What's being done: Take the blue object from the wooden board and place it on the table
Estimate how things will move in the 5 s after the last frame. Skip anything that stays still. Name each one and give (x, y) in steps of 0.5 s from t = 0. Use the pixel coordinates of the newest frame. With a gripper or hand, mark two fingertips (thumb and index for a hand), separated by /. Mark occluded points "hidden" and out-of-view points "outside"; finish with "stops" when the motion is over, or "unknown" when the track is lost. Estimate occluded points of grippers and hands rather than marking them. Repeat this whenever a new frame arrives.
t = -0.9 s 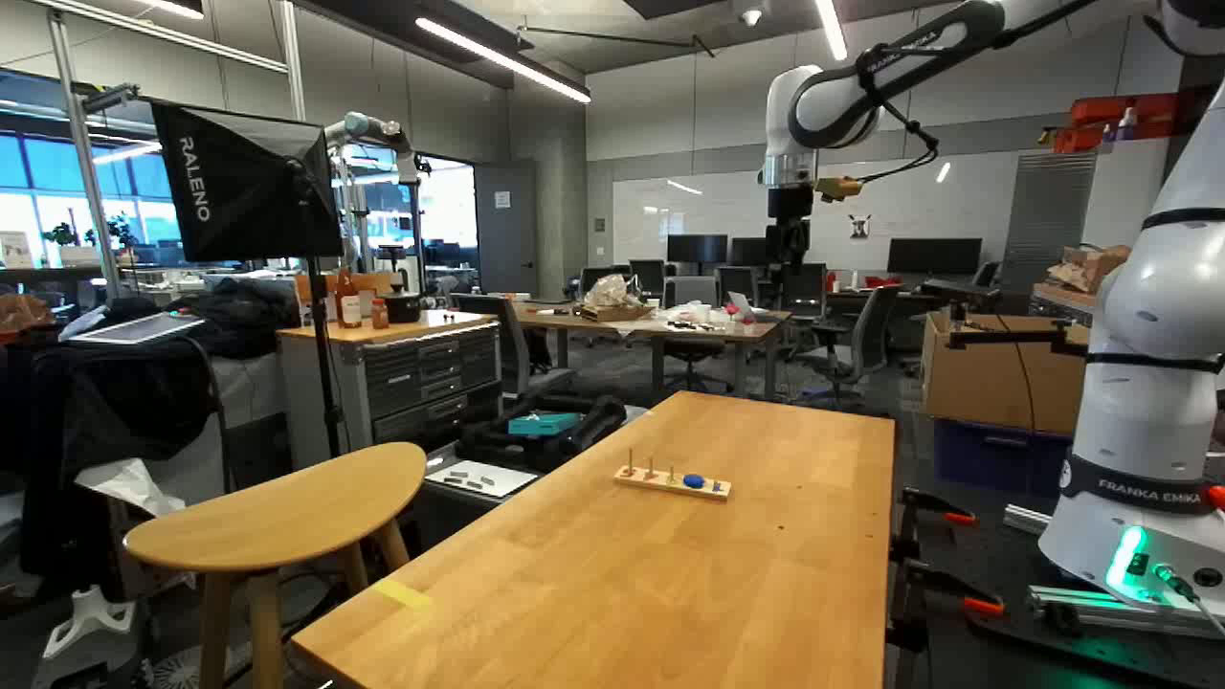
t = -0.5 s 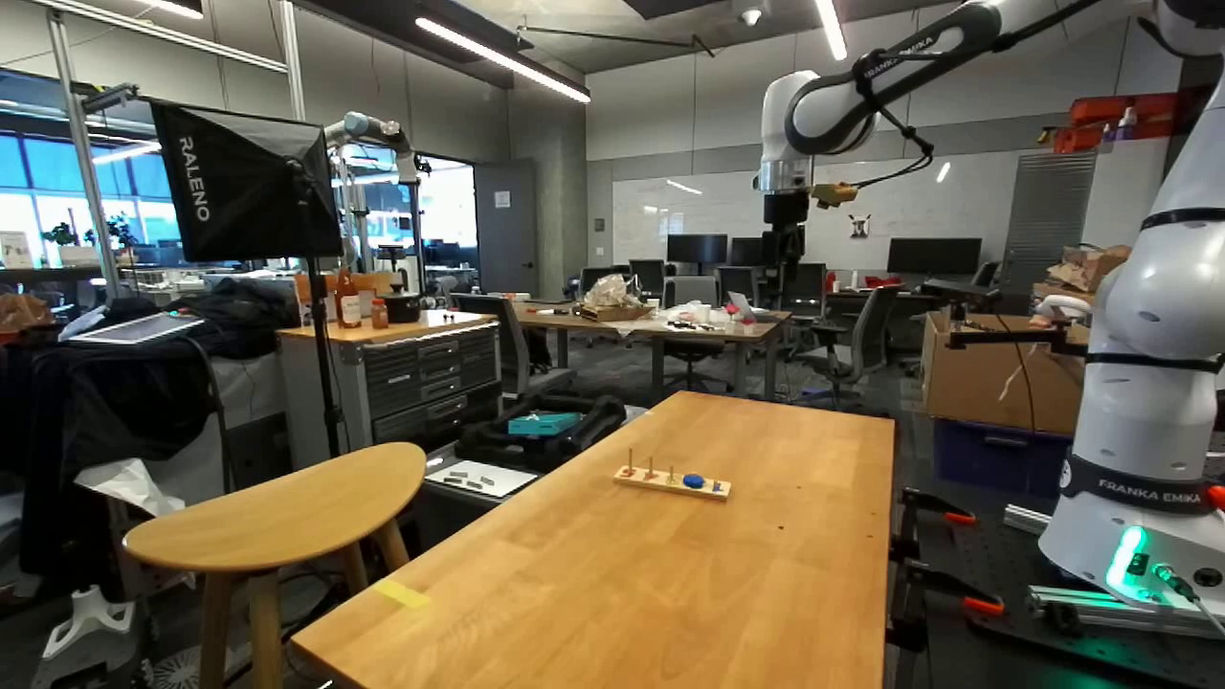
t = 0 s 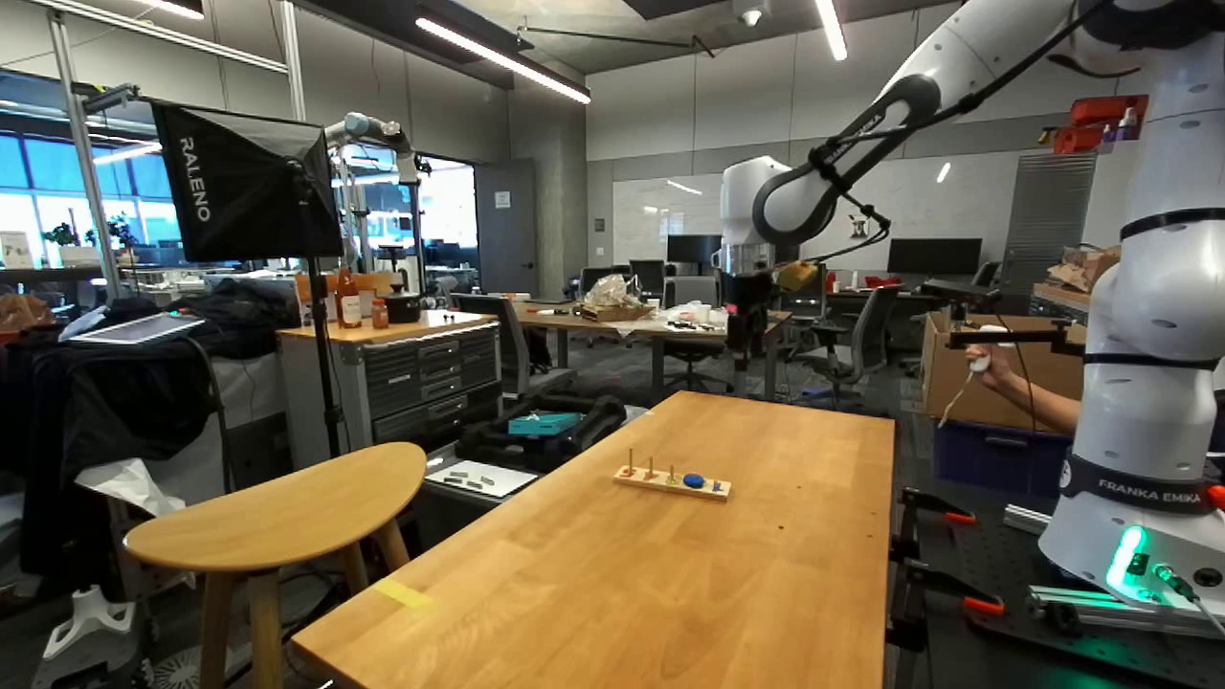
human hand: (982, 343)/(968, 354) (960, 353)/(943, 363) (959, 356)/(942, 369) (957, 360)/(938, 373) (955, 364)/(936, 377) (957, 356)/(938, 370) (957, 353)/(938, 363) (957, 352)/(938, 362) (959, 346)/(942, 357) (965, 340)/(950, 352) (970, 339)/(955, 352)
gripper: (755, 356)/(741, 370) (730, 425)/(715, 445) (717, 451)/(703, 472) (712, 460)/(698, 482) (706, 469)/(692, 490) (703, 478)/(692, 494) (701, 471)/(687, 493) (694, 472)/(681, 492) (687, 477)/(680, 487) (680, 476)/(678, 478) (677, 466)/(676, 468)

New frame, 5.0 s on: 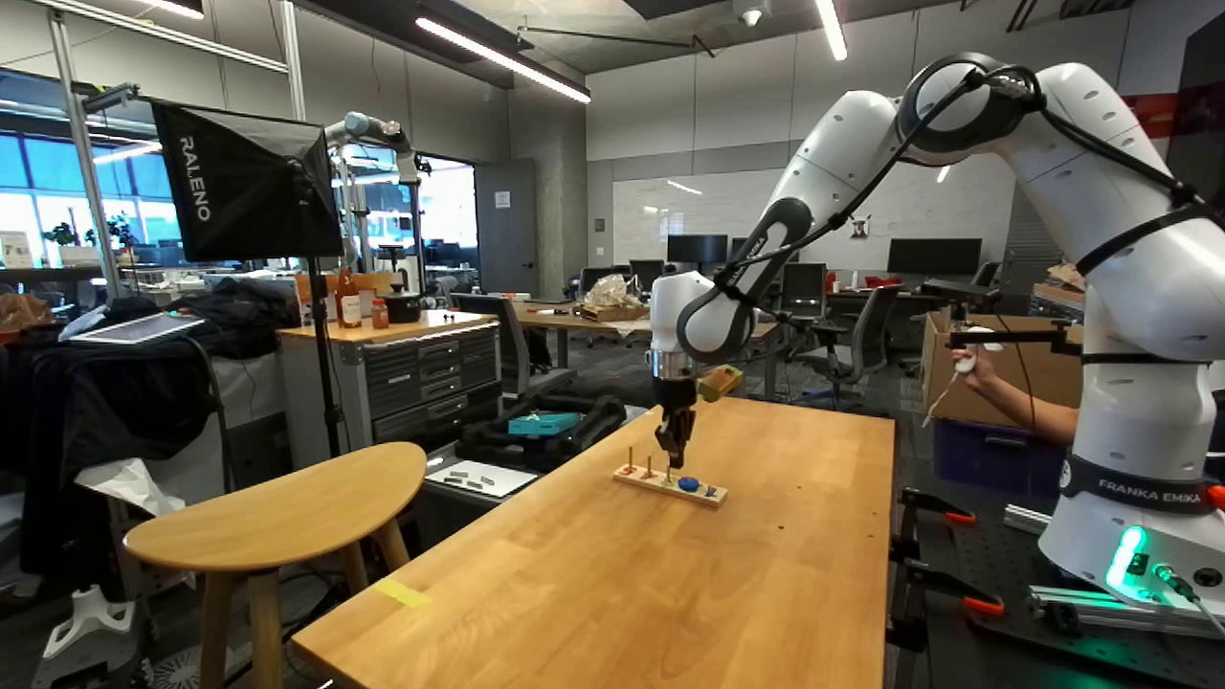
blue disc: (689, 484) (689, 484) (689, 488) (689, 488) (689, 488) (689, 487) (689, 486) (677, 462) (687, 434) (703, 448) (709, 460)
human hand: (970, 339)/(955, 352) (978, 350)/(963, 360) (978, 350)/(963, 360) (972, 351)/(956, 361) (967, 352)/(950, 361) (965, 352)/(947, 363) (967, 337)/(952, 349) (973, 337)/(959, 350) (976, 368)/(961, 380) (975, 373)/(959, 385) (1014, 317)/(999, 327)
gripper: (677, 466)/(676, 468) (688, 466)/(683, 471) (699, 464)/(685, 480) (705, 466)/(689, 486) (702, 469)/(686, 489) (694, 479)/(683, 492) (693, 482)/(686, 492) (681, 463)/(673, 472) (690, 428)/(679, 436) (711, 445)/(700, 453) (705, 439)/(688, 453)

